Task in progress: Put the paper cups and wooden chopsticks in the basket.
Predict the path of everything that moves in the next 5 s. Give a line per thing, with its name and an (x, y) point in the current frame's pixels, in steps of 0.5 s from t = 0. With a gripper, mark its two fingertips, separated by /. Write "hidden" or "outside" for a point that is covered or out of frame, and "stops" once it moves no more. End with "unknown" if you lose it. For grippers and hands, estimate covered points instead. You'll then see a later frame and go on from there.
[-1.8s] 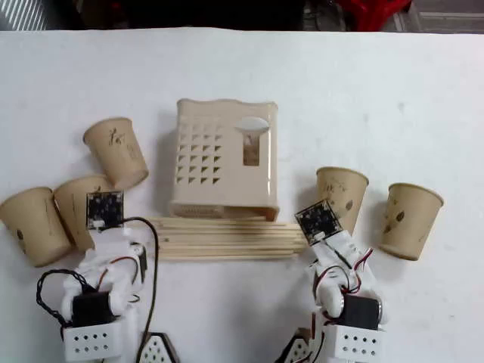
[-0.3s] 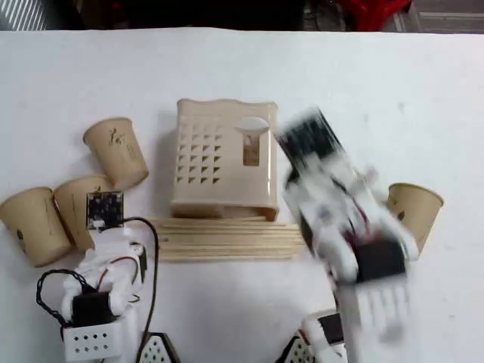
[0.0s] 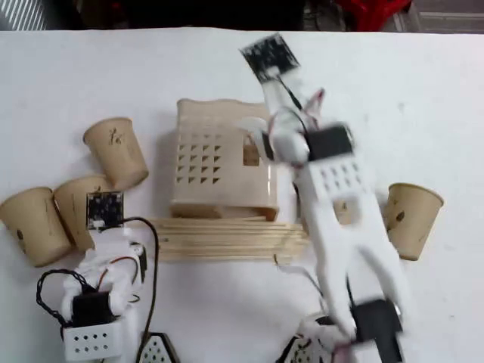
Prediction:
beige plastic basket: (225, 159) (225, 159) (228, 158) (235, 161) (232, 146) (237, 100) (242, 112) (266, 117) (256, 115) (246, 113) (238, 113)
pile of wooden chopsticks: (226, 239) (226, 239) (226, 240) (228, 242) (233, 254) stops
left gripper: (115, 247)/(126, 247) (115, 247)/(126, 247) (115, 247)/(126, 247) (115, 247)/(126, 247) (115, 247)/(126, 247) (115, 247)/(126, 247) (115, 247)/(126, 247) (119, 247)/(130, 247) (119, 173)/(142, 173) (118, 100)/(153, 99) (132, 45)/(178, 43)
right gripper: (261, 130)/(296, 117) (252, 135)/(286, 126) (255, 136)/(286, 128) (262, 140)/(288, 135) (262, 119)/(290, 114) (277, 64)/(306, 61) (302, 61)/(331, 65) (321, 73)/(349, 79) (308, 78)/(336, 78) (296, 82)/(324, 77) (284, 86)/(311, 77)

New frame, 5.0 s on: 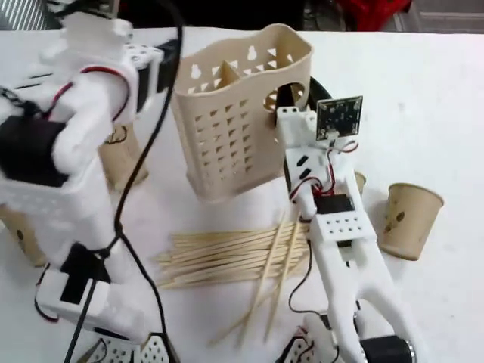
beige plastic basket: (238, 113) (229, 121) (219, 134) (217, 123) (215, 115) (218, 113) (222, 107) (222, 114) (221, 121) (208, 127) (210, 128)
left gripper: (132, 45)/(178, 43) (147, 79)/(186, 78) (142, 110)/(165, 107) (134, 87)/(163, 83) (136, 80)/(170, 78) (147, 102)/(172, 106) (157, 102)/(175, 106) (162, 105)/(181, 107) (164, 108)/(182, 108) (150, 108)/(167, 108) (148, 99)/(174, 98)
right gripper: (284, 86)/(311, 77) (273, 92)/(298, 82) (262, 108)/(276, 82) (258, 92)/(271, 70) (256, 83)/(268, 64) (260, 81)/(273, 61) (263, 101)/(278, 76) (266, 115)/(286, 99) (268, 136)/(292, 124) (263, 169)/(292, 151) (300, 182)/(329, 171)

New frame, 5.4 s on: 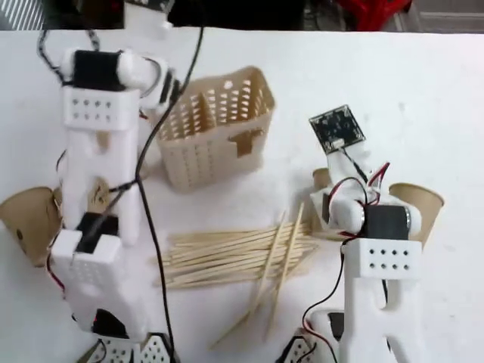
beige plastic basket: (212, 129) (211, 127) (210, 130) (207, 135) (201, 144) (205, 144) (217, 143) stops
left gripper: (147, 92)/(179, 91) (174, 89)/(207, 89) (188, 103)/(215, 105) (196, 117)/(214, 122) (198, 127)/(210, 130) (202, 127)/(214, 130) (211, 120)/(229, 125) (199, 101)/(226, 107) (135, 117)/(167, 119) (101, 170)/(130, 170) (101, 193)/(128, 193)
right gripper: (330, 193)/(358, 186) (332, 206)/(361, 200) (331, 224)/(357, 219) (330, 240)/(352, 234) (330, 240)/(352, 234) (330, 240)/(352, 234) (330, 240)/(352, 234) (330, 240)/(352, 234) (368, 221)/(393, 220) (410, 190)/(438, 198) (421, 187)/(448, 197)

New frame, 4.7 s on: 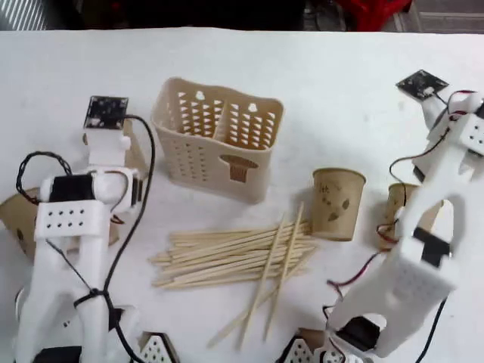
brown paper cup: (411, 221) (413, 222) (410, 229) (433, 197) (389, 130) (291, 87) (269, 87) (275, 91) (268, 108) (256, 115) (249, 121)
right gripper: (420, 178)/(449, 189) (421, 192)/(447, 203) (423, 205)/(437, 211) (442, 177)/(454, 182) (396, 118)/(408, 119) (298, 83)/(309, 79) (275, 86)/(287, 81) (282, 90)/(293, 86) (271, 110)/(282, 104) (254, 121)/(268, 113) (261, 121)/(283, 110)

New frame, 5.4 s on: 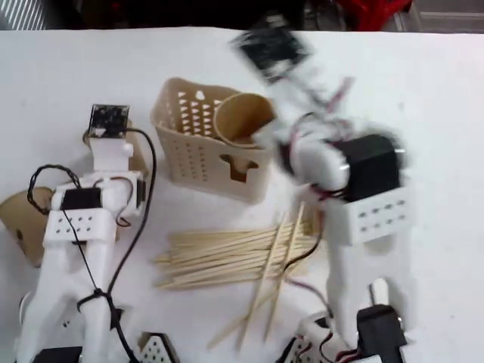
brown paper cup: (337, 203) (337, 203) (337, 203) (347, 187) (357, 171) (288, 101) (234, 80) (235, 101) (242, 114) (245, 119) (245, 119)
left gripper: (110, 198)/(132, 198) (110, 198)/(132, 198) (110, 198)/(132, 198) (110, 199)/(133, 199) (111, 200)/(134, 200) (111, 200)/(134, 200) (111, 200)/(134, 200) (111, 200)/(134, 200) (111, 200)/(134, 200) (70, 174)/(99, 170) (11, 171)/(30, 158)
right gripper: (276, 121)/(306, 107) (348, 145)/(380, 148) (340, 163)/(371, 169) (358, 151)/(379, 156) (377, 139)/(387, 142) (311, 69)/(320, 66) (255, 47)/(265, 41) (269, 83)/(284, 79) (317, 136)/(340, 133) (333, 204)/(355, 203) (323, 236)/(343, 235)

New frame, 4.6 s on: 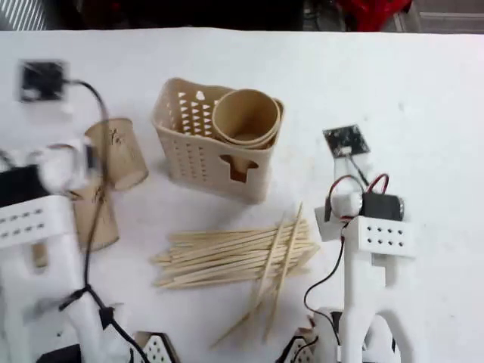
brown paper cup: (36, 226) (36, 226) (36, 226) hidden hidden hidden hidden hidden (201, 85) hidden hidden
left gripper: (57, 165)/(88, 160) (0, 172)/(15, 157) (0, 208)/(21, 187) outside outside outside outside outside (179, 84)/(188, 84) (199, 86)/(208, 88) (212, 96)/(221, 99)
right gripper: (331, 219)/(352, 219) (321, 240)/(340, 239) (319, 244)/(339, 242) (319, 244)/(339, 242) (319, 244)/(339, 242) (319, 244)/(339, 242) (320, 246)/(339, 244) (321, 248)/(340, 246) (322, 250)/(340, 247) (319, 250)/(337, 247) (318, 250)/(336, 247)

